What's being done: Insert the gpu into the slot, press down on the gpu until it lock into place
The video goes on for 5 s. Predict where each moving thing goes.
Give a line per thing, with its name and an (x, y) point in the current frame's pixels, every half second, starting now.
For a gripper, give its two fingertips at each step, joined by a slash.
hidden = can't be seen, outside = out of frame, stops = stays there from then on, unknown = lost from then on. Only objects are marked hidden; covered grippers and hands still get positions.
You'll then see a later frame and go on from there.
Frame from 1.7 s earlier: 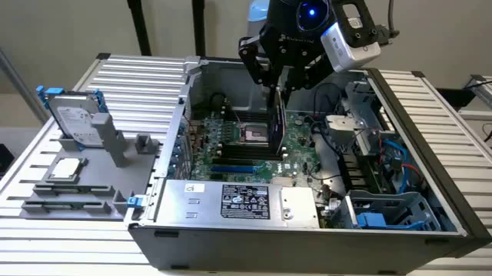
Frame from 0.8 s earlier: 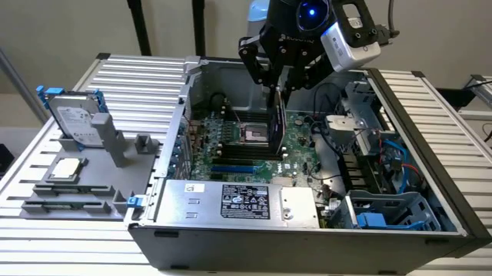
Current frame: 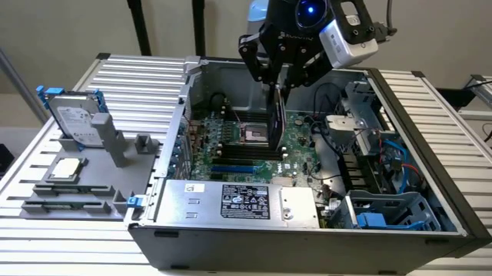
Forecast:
graphics card: (275, 117) (275, 115) (275, 112) (275, 110) (275, 108) (275, 107) (274, 106) (274, 105) stops
gripper: (280, 101)/(270, 100) (280, 97)/(270, 96) (280, 94)/(270, 93) (279, 93)/(269, 92) (279, 92)/(269, 92) stops

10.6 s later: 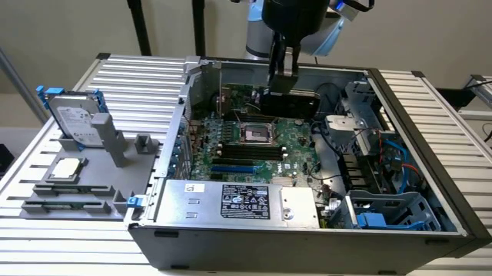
graphics card: (269, 101) (263, 104) (257, 107) (254, 113) (251, 119) (249, 125) (248, 130) (246, 135) (243, 138) (241, 142) (239, 144)
gripper: (272, 94)/(272, 100) (266, 96)/(266, 103) (260, 100)/(260, 107) (257, 106)/(257, 113) (255, 112)/(255, 119) (253, 119)/(253, 126) (252, 124)/(252, 132) (250, 129)/(250, 136) (248, 132)/(247, 139) (245, 135)/(245, 142) (243, 138)/(243, 145)

